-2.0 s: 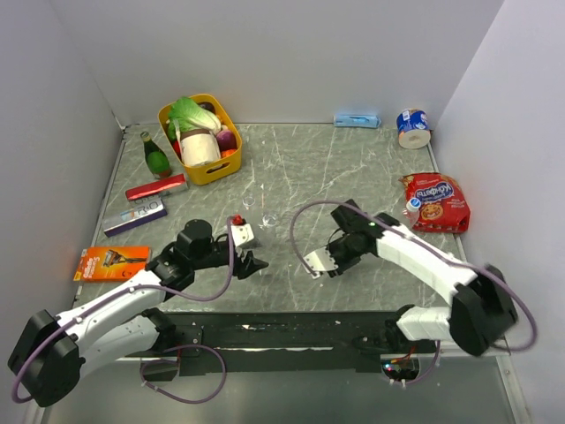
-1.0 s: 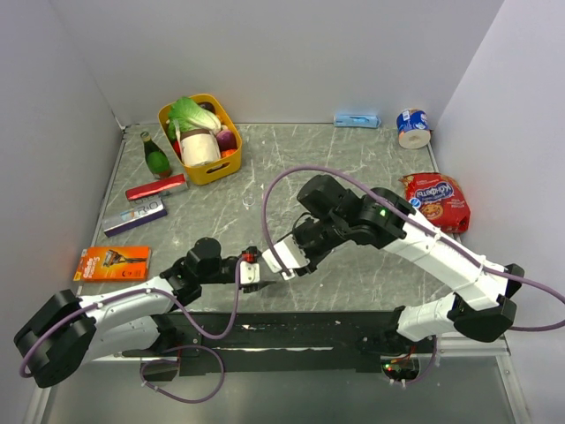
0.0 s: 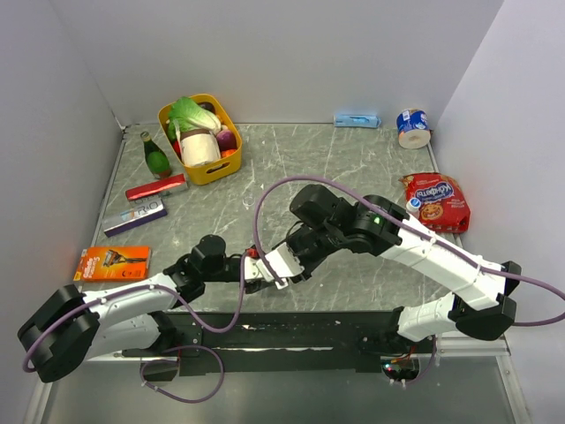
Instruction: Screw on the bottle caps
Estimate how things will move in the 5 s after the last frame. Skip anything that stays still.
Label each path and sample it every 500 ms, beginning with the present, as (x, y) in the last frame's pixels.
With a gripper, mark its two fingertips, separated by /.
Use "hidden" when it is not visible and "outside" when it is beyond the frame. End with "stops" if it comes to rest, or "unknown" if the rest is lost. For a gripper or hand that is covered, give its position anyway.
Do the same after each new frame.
clear plastic bottle: (269, 267) (267, 266) (266, 254) (268, 250) (269, 244) (269, 259) (270, 260) (270, 258) (270, 252) (273, 245) (279, 245)
blue and white bottle cap: hidden hidden (276, 236) (278, 233) (280, 227) (284, 246) hidden hidden hidden (285, 229) (296, 232)
robot's left gripper: (277, 263)/(278, 283) (275, 260)/(278, 279) (268, 253)/(276, 270) (271, 249)/(279, 265) (274, 249)/(281, 266) (276, 257)/(279, 276) (278, 254)/(280, 274) (277, 254)/(279, 274) (268, 239)/(276, 255) (269, 243)/(278, 258) (278, 249)/(281, 268)
robot's right gripper: (290, 263)/(284, 253) (283, 257)/(279, 246) (278, 238)/(282, 230) (276, 247)/(286, 234) (292, 229)/(299, 201) (302, 251)/(287, 221) (297, 259)/(283, 242) (291, 252)/(283, 243) (279, 226)/(279, 217) (273, 222)/(287, 207) (325, 251)/(318, 224)

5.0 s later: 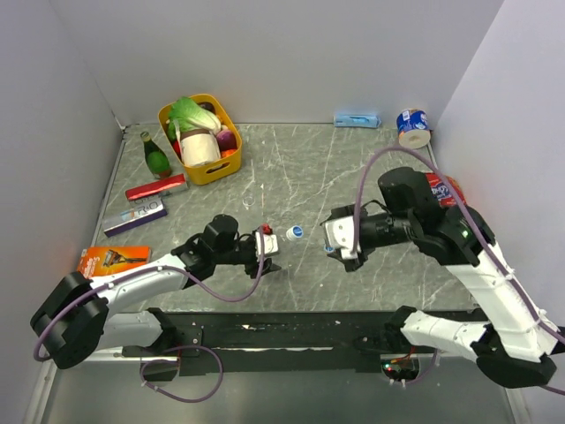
clear plastic bottle: (279, 245) (280, 248) (280, 246) (279, 228) (280, 236) (282, 248) (282, 247) (282, 241) (282, 232) (282, 225) (282, 230)
blue and white bottle cap: (296, 232) hidden hidden (292, 203) (296, 223) hidden hidden hidden hidden (293, 208) hidden
robot's left gripper: (278, 249)/(281, 268) (282, 250)/(282, 270) (283, 247)/(283, 267) (270, 240)/(280, 254) (278, 244)/(282, 262) (283, 250)/(283, 269) (284, 248)/(284, 267) (283, 234)/(288, 252) (276, 228)/(288, 240) (279, 234)/(286, 250) (285, 242)/(285, 261)
robot's right gripper: (325, 251)/(318, 224) (302, 249)/(293, 232) (299, 244)/(294, 233) (289, 218)/(294, 213) (313, 235)/(309, 201) (304, 247)/(295, 229) (301, 248)/(294, 236) (295, 231)/(294, 220) (282, 203)/(288, 197) (299, 200)/(299, 174) (300, 248)/(289, 225)

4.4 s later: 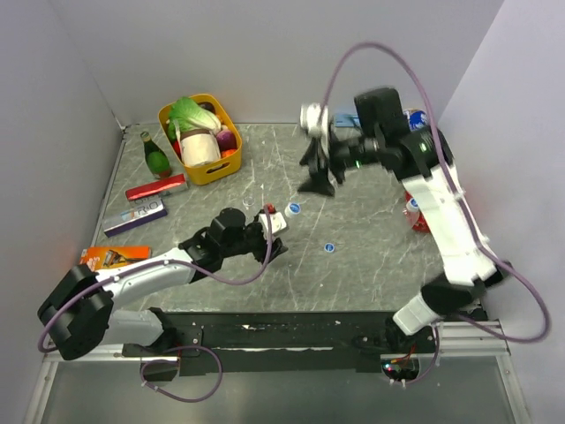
clear plastic bottle: (282, 224) (282, 229) (282, 234) (282, 234) (284, 220) (284, 208) (309, 188) (360, 178) stops
robot's left gripper: (280, 232)/(287, 249) (285, 241)/(285, 261) (285, 241)/(285, 260) (286, 236)/(288, 255) (290, 223)/(300, 240) (285, 211)/(299, 221) (276, 215)/(296, 236) (272, 230)/(287, 255) stops
robot's right gripper: (297, 192)/(299, 167) (301, 249)/(290, 226) (298, 241)/(291, 227) (295, 235)/(291, 223) (286, 210)/(290, 200) (273, 183)/(281, 176) (314, 165)/(322, 159) (356, 176)/(365, 172) (357, 175)/(365, 171) (354, 177)/(368, 171) (353, 178)/(369, 172)

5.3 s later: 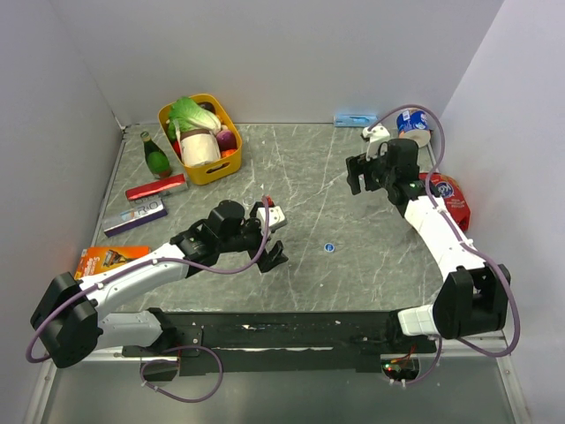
clear plastic bottle: (250, 204) (250, 204) (250, 204) (250, 204) (250, 206) (272, 180) (269, 184) (260, 195) (252, 193) (237, 188) (227, 183)
robot's left gripper: (275, 232)/(287, 259) (253, 190)/(272, 214) (157, 163)/(187, 162) (157, 176)/(186, 173) (173, 185)/(199, 187) (237, 206)/(252, 230) (260, 205)/(274, 228) (266, 206)/(277, 227) (263, 213)/(272, 229) (237, 208)/(248, 222) (230, 206)/(242, 219)
robot's right gripper: (349, 179)/(374, 170) (344, 146)/(371, 132) (259, 201)/(271, 173) (241, 210)/(251, 187) (242, 206)/(246, 197) (269, 165)/(274, 156) (266, 173)/(271, 165) (264, 178)/(268, 171) (284, 177)/(293, 159) (333, 238)/(328, 221) (336, 248)/(326, 235)

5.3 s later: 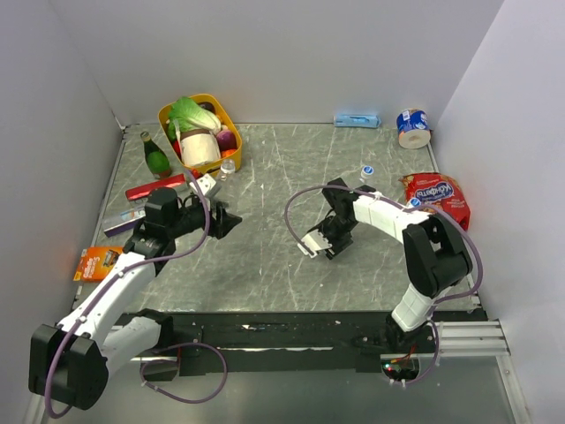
clear plastic bottle: (225, 181) (225, 182) (225, 183) (254, 232) (263, 248) (267, 254) (267, 253) (265, 246) (262, 239) (263, 235) (268, 232)
robot's left gripper: (229, 206)/(241, 219) (228, 208)/(240, 220) (228, 208)/(240, 220) (255, 243)/(260, 262) (271, 252)/(273, 272) (271, 252)/(272, 273) (272, 252)/(273, 273) (264, 245)/(271, 263) (259, 245)/(270, 260) (259, 243)/(271, 257) (267, 228)/(279, 243)
robot's right gripper: (333, 250)/(323, 238) (333, 255)/(324, 246) (332, 253)/(326, 247) (305, 218)/(301, 209) (296, 252)/(290, 243) (292, 247)/(286, 237) (289, 251)/(282, 242) (276, 232)/(274, 223) (271, 223)/(274, 216) (272, 223)/(279, 213) (272, 217)/(283, 193)

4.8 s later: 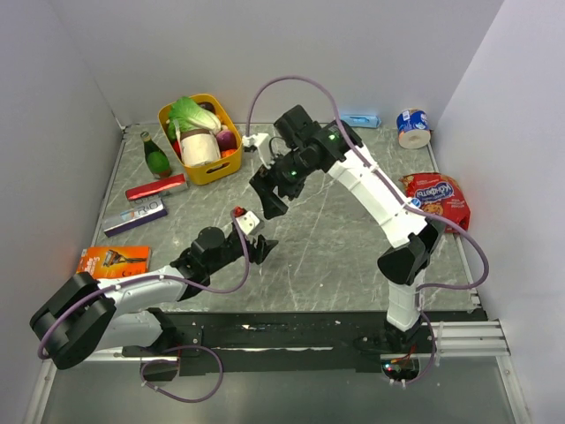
clear plastic bottle: (266, 228) (274, 241) (277, 252) (278, 254) (279, 237) (280, 217) (273, 227) (277, 237) (278, 237) (279, 229) (282, 207)
blue and white bottle cap: hidden (287, 225) hidden hidden hidden (290, 196) (289, 216) (292, 236) (292, 238) hidden (296, 192)
robot's left gripper: (265, 227)/(278, 241) (275, 243)/(281, 262) (282, 248)/(283, 269) (282, 248)/(283, 269) (277, 236)/(282, 255) (256, 222)/(267, 237) (266, 230)/(270, 249) (270, 235)/(268, 255) (270, 236)/(267, 257) (270, 231)/(270, 251) (254, 201)/(264, 217)
robot's right gripper: (267, 217)/(279, 196) (315, 235)/(314, 200) (309, 263)/(290, 241) (302, 253)/(293, 243) (291, 236)/(288, 226) (281, 210)/(288, 203) (313, 220)/(312, 192) (307, 244)/(297, 222) (299, 243)/(291, 230) (298, 233)/(294, 223) (293, 198)/(298, 194)

